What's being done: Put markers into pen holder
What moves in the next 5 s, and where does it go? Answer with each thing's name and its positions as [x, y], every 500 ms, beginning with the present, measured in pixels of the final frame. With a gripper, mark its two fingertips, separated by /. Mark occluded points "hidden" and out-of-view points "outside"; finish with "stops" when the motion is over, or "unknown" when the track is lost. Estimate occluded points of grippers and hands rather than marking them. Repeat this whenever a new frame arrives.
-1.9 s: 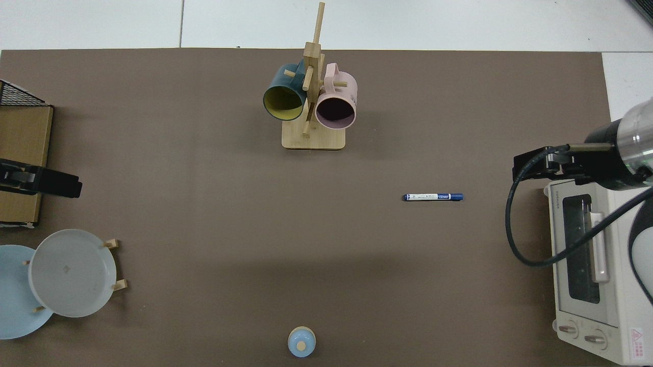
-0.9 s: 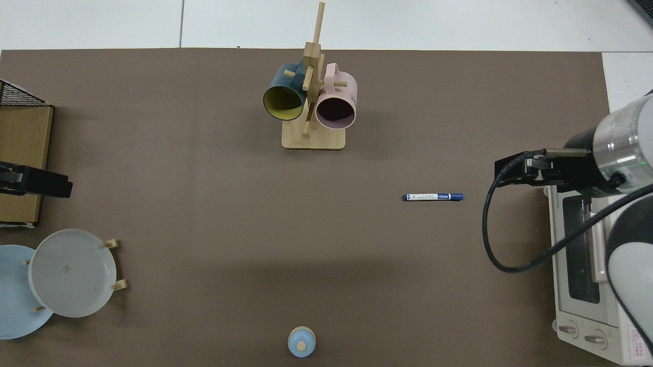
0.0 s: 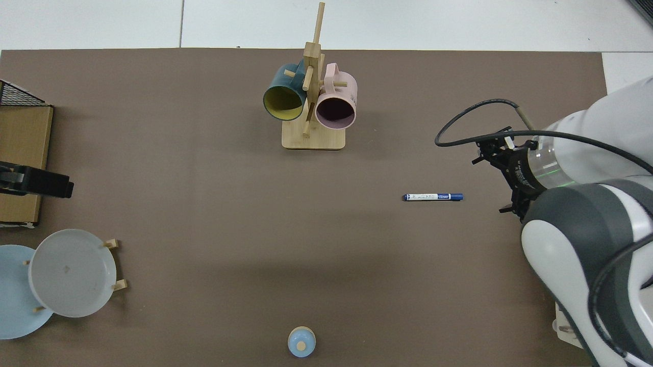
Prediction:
blue and white marker: [433, 197] [433, 197] [433, 197] [433, 197] [433, 197] [433, 197] [433, 197] [432, 197] [435, 197] [444, 187] [430, 195]
robot's left gripper: [65, 191]/[2, 183] [66, 191]/[3, 183] [66, 191]/[2, 184] [66, 191]/[2, 184] [65, 191]/[2, 184] [65, 191]/[2, 184] [65, 191]/[2, 184] [66, 191]/[3, 184] [67, 191]/[3, 184] [75, 192]/[11, 183] [110, 198]/[51, 177]
robot's right gripper: [505, 207]/[478, 163] [468, 214]/[461, 172] [456, 219]/[449, 180] [449, 213]/[441, 177] [443, 215]/[436, 181] [442, 216]/[435, 182] [440, 215]/[434, 185] [436, 203]/[434, 192] [437, 200]/[436, 192] [450, 189]/[448, 182] [438, 197]/[435, 189]

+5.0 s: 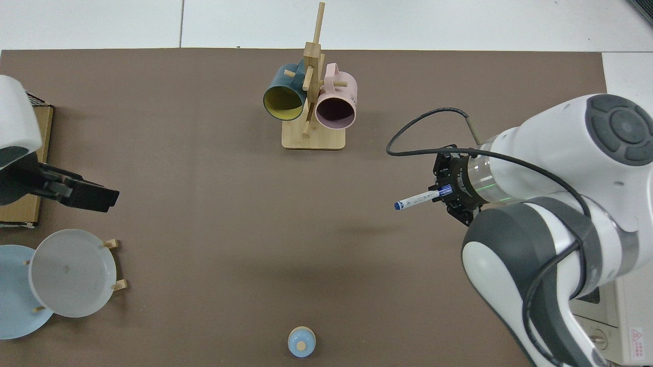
blue and white marker: [430, 196] [378, 212] [336, 223] [318, 225] [314, 224] hidden hidden hidden hidden hidden hidden
robot's left gripper: [112, 198]/[54, 177] [181, 192]/[133, 155] [246, 201]/[212, 154] [286, 220]/[261, 173] [318, 236]/[298, 193] [320, 237]/[303, 201] [325, 242]/[310, 208] [324, 239]/[312, 212] [324, 236]/[313, 210] [324, 235]/[313, 210] [317, 224]/[313, 214]
robot's right gripper: [436, 198]/[433, 190] [390, 216]/[386, 208] [349, 225]/[346, 216] [333, 226]/[330, 217] [329, 224]/[326, 215] [329, 224]/[326, 215] [330, 221]/[327, 212] stops

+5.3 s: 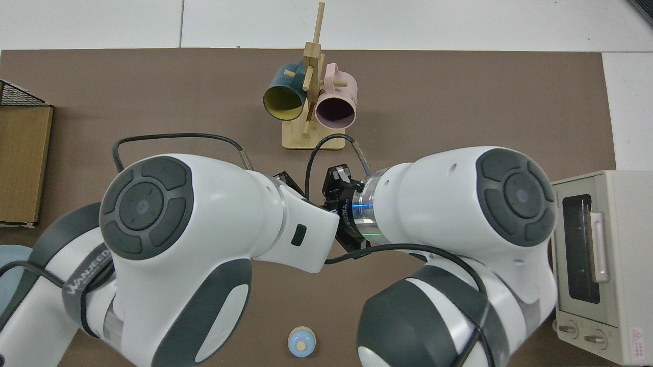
blue and white marker: hidden [314, 213] [319, 203] [277, 186] [241, 181] [199, 181] [109, 174] [35, 165] hidden hidden hidden
robot's left gripper: [317, 224]/[313, 214] [317, 220]/[313, 211] [310, 213]/[306, 204] [273, 196]/[268, 187] [234, 194]/[228, 186] [198, 200]/[192, 191] [86, 193]/[78, 185] outside outside outside outside
robot's right gripper: [327, 219]/[324, 209] [336, 233]/[323, 194] [397, 238]/[361, 198] [469, 218]/[417, 202] [523, 192]/[468, 190] [556, 172]/[497, 178] [561, 168]/[501, 176] [577, 196]/[517, 201] [567, 202]/[507, 209] [565, 202]/[506, 206] [571, 187]/[511, 186]

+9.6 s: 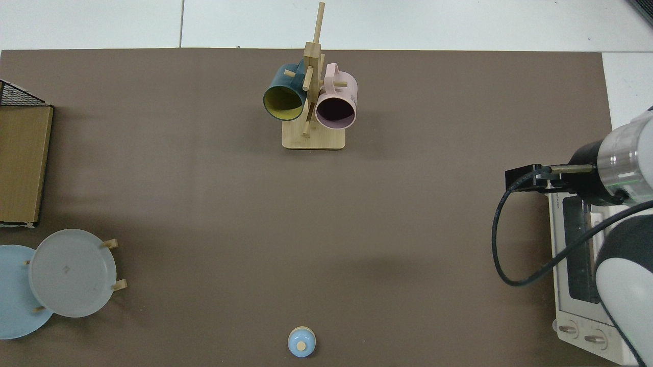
robot's left gripper: outside outside outside outside [85, 190]/[34, 156] [120, 195]/[62, 178] [108, 195]/[50, 180] [93, 187]/[34, 173] [98, 189]/[40, 177] [98, 191]/[39, 183] [97, 183]/[36, 177]

